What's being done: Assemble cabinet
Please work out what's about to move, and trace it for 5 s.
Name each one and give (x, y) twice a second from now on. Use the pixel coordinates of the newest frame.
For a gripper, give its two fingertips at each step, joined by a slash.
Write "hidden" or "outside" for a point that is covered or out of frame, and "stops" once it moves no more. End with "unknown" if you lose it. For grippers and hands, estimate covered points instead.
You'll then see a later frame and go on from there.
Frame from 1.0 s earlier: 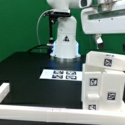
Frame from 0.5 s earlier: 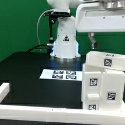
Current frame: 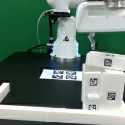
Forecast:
gripper: (97, 49)/outside (106, 50)/(124, 48) (110, 59)/(117, 55) (102, 63)/(114, 59) (102, 62)/(117, 61) (100, 60)/(120, 62) (102, 60)/(120, 64) (106, 61)/(118, 65) (114, 62)/(113, 66) (111, 55)/(118, 60) (108, 52)/outside

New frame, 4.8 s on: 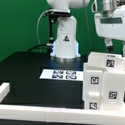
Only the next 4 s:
gripper: (111, 52)/(124, 56) (102, 51)/outside (97, 52)/outside (100, 51)/(124, 50) (105, 55)/(118, 51) (107, 62)/(116, 58) (105, 61)/(117, 59) (103, 60)/(122, 61) (101, 60)/(122, 62)

